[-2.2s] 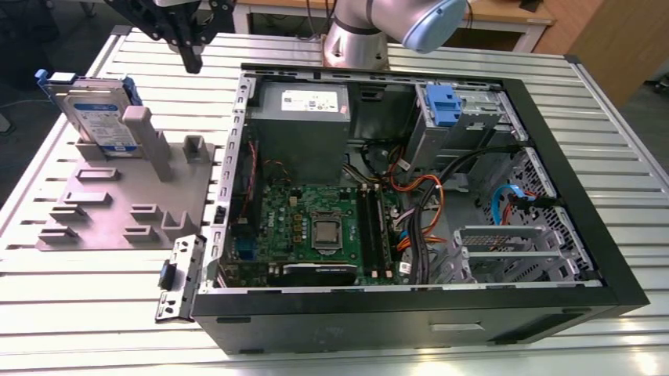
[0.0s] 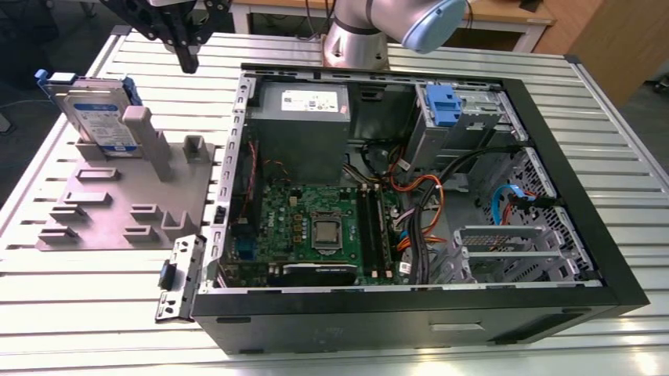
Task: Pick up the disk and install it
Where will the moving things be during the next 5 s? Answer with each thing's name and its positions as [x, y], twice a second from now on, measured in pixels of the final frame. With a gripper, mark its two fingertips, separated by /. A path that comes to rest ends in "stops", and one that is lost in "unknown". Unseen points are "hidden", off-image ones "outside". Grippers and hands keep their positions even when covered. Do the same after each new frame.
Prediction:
gripper: [196, 69]/[196, 69] [196, 69]/[195, 69] [194, 69]/[194, 69] [193, 69]/[192, 69] [191, 68]/[190, 68] [188, 68]/[188, 68] [187, 68]/[186, 68] stops

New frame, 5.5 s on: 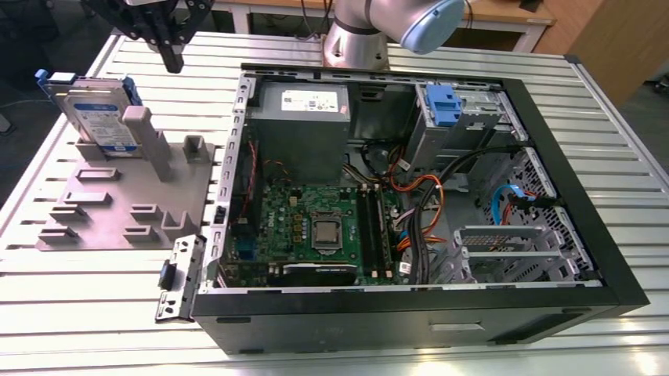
gripper: [181, 68]/[181, 68] [180, 68]/[180, 68] [179, 68]/[179, 68] [178, 68]/[178, 68] [178, 68]/[177, 68] [177, 68]/[176, 68] [175, 68]/[175, 68] [171, 69]/[171, 69] stops

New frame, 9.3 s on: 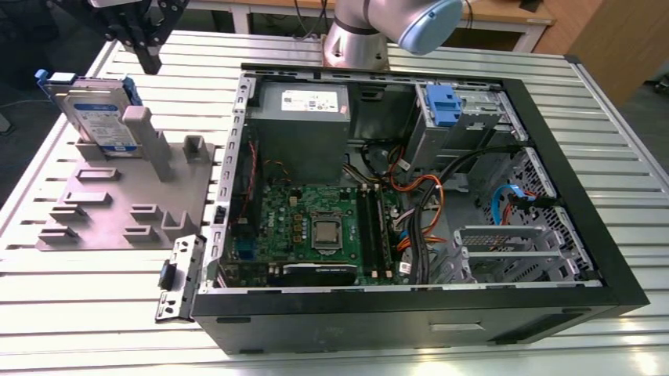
gripper: [159, 69]/[158, 69] [154, 69]/[153, 69] [146, 68]/[145, 68] [142, 67]/[142, 67] [141, 67]/[141, 67] [140, 67]/[140, 67] [140, 67]/[139, 67] stops

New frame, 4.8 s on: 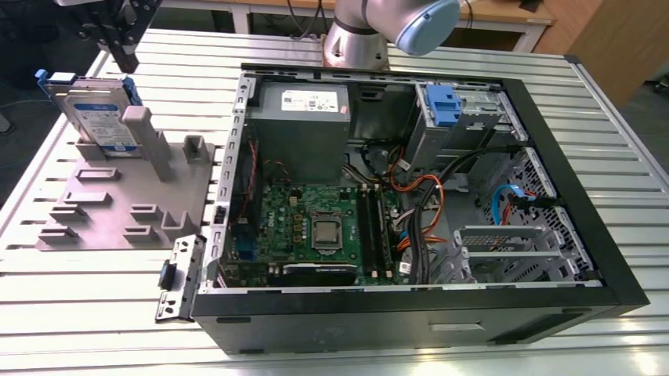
gripper: [136, 68]/[135, 68] [134, 68]/[134, 68] [133, 69]/[132, 68] [132, 69]/[132, 69] [131, 69]/[130, 69] [130, 69]/[129, 69] [128, 69]/[128, 69] [122, 68]/[122, 68] [118, 65]/[117, 65] stops

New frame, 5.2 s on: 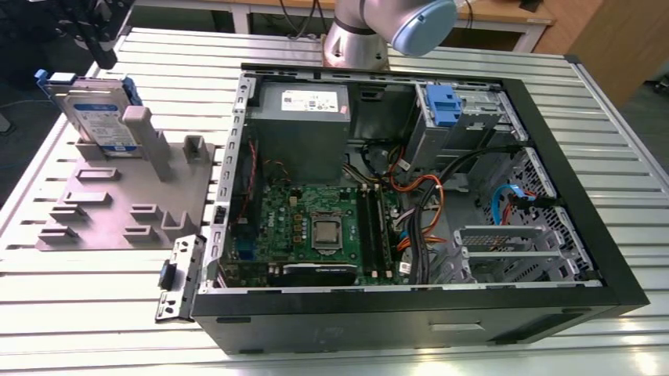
gripper: [114, 64]/[114, 64] [110, 63]/[110, 63] [101, 61]/[101, 61] [91, 60]/[91, 60] [76, 61]/[75, 60] [67, 61]/[66, 61] [60, 61]/[60, 61] stops

